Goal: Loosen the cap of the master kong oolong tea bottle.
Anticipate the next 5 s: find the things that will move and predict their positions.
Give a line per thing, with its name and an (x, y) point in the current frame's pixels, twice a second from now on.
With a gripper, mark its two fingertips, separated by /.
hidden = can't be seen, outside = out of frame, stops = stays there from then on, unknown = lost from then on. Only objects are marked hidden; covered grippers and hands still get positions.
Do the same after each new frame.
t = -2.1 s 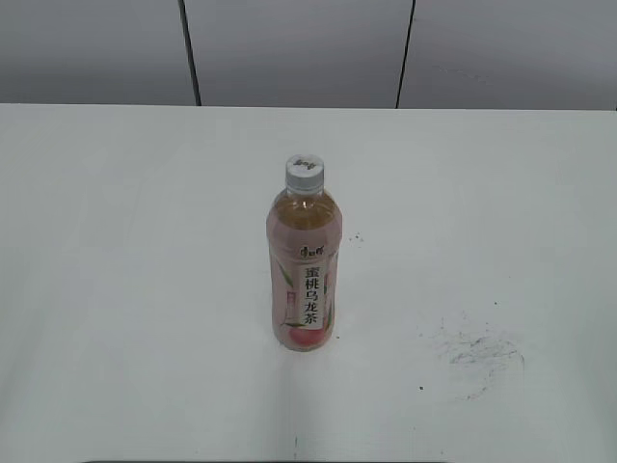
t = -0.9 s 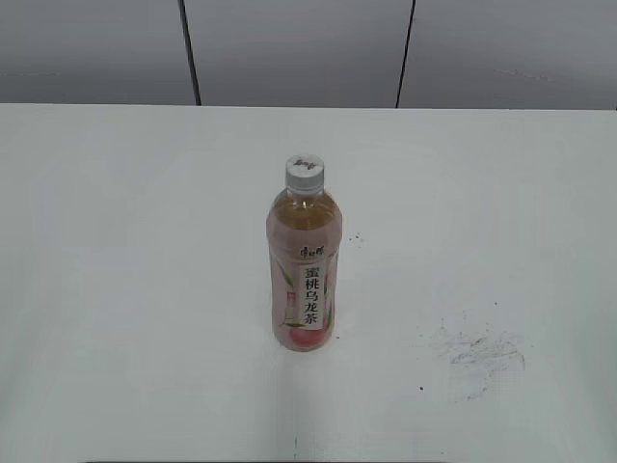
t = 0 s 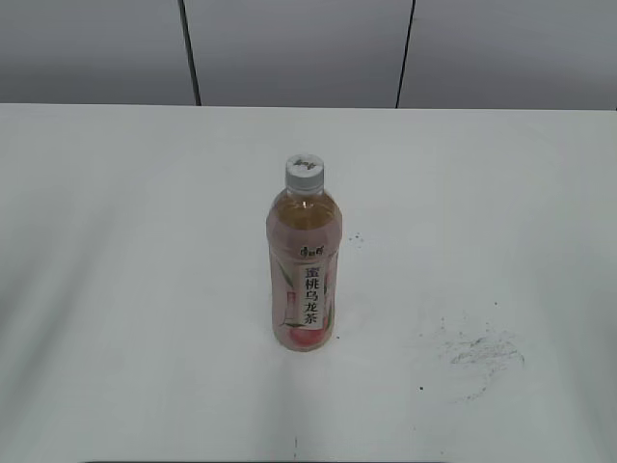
robot's left gripper: outside outside (81, 141)/(119, 147) (130, 195)/(162, 210) (191, 223)/(226, 266) (280, 204)/(310, 250) (326, 200)/(356, 244) (324, 203)/(348, 235) stops
robot's right gripper: outside outside outside outside outside outside outside outside (586, 128)/outside (372, 110)/(410, 82) (289, 109)/(333, 94)

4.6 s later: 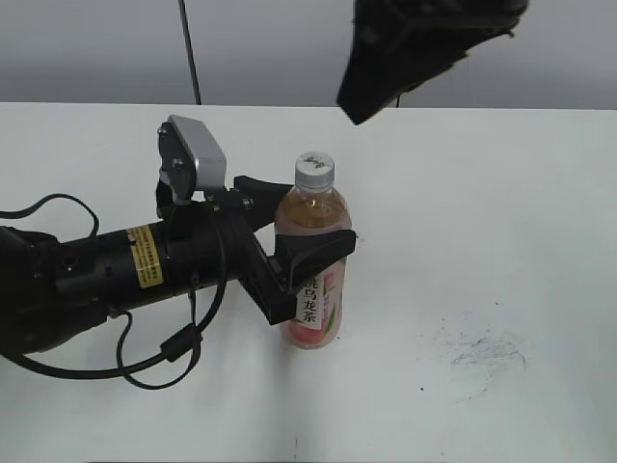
robot's right gripper: (351, 109)/(391, 82) (288, 107)/(332, 93) (291, 145)/(334, 132) (288, 171)/(331, 157) (288, 177)/(331, 163) (302, 175)/(329, 165) (303, 176)/(328, 164) (305, 180)/(319, 161) (312, 174)/(315, 159) (304, 181)/(339, 153) (296, 182)/(332, 160)

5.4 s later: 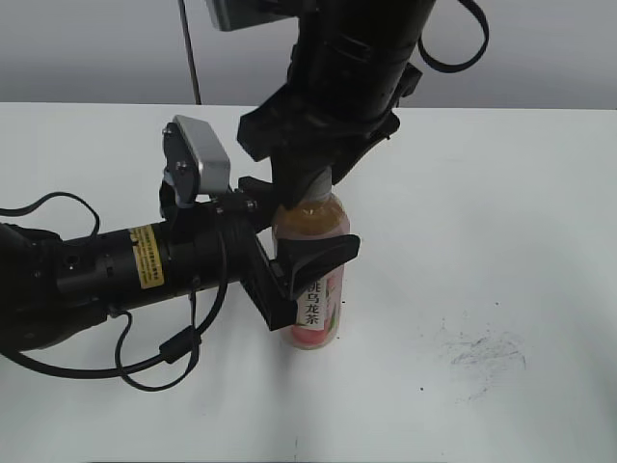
robot's right gripper: (288, 195)/(323, 175) (289, 197)/(325, 176) (291, 185)/(327, 165) (301, 193)/(327, 178) (305, 194)/(321, 174) (311, 198)/(308, 171) (322, 196)/(302, 170) (328, 185)/(294, 174) (330, 188)/(295, 169) (319, 208)/(309, 151) (285, 197)/(334, 166)

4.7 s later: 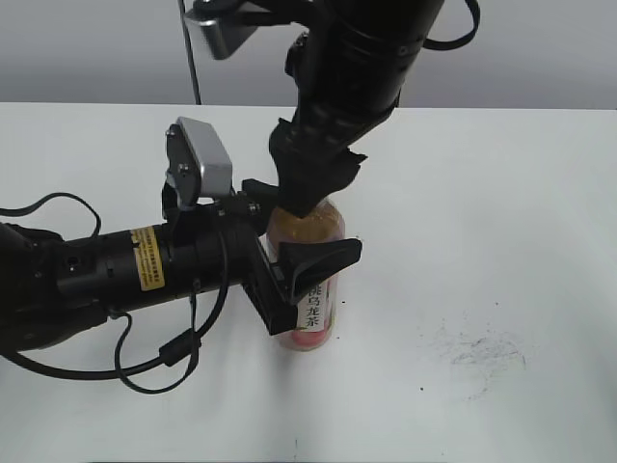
robot's right gripper: (298, 202)/(321, 154) (284, 196)/(336, 170) (290, 194)/(323, 178) (297, 196)/(315, 177) (311, 200)/(301, 173) (323, 194)/(289, 179) (322, 194)/(287, 178) (308, 205)/(301, 145) (283, 199)/(336, 169) (293, 194)/(325, 177) (302, 198)/(313, 175)

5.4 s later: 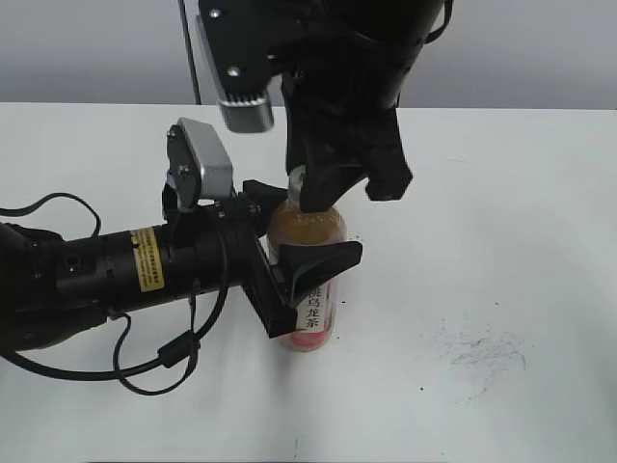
robot's right gripper: (314, 200)/(299, 173) (323, 190)/(288, 181) (326, 201)/(276, 166) (301, 192)/(331, 148) (288, 184)/(343, 171) (292, 184)/(322, 175) (297, 191)/(309, 169) (309, 195)/(295, 167) (321, 191)/(287, 176) (326, 184)/(290, 180) (325, 212)/(277, 154)

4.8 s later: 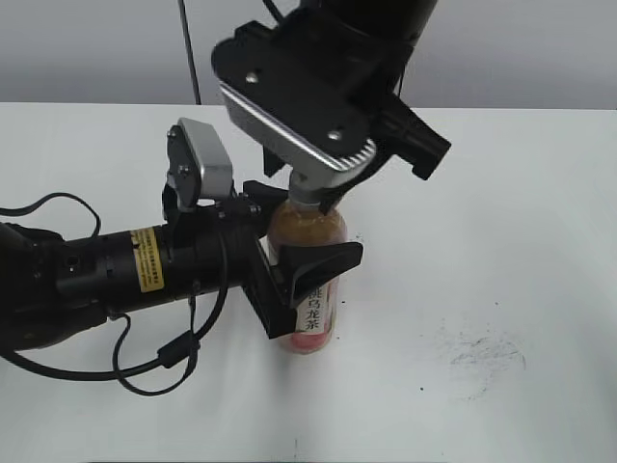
robot's right gripper: (324, 198)/(278, 167) (292, 206)/(310, 160) (290, 182)/(345, 167) (286, 184)/(331, 175) (276, 181)/(325, 171) (286, 197)/(333, 186) (285, 185)/(325, 175) (294, 185)/(322, 175) (285, 194)/(320, 181) (294, 196)/(316, 179) (311, 201)/(300, 173)

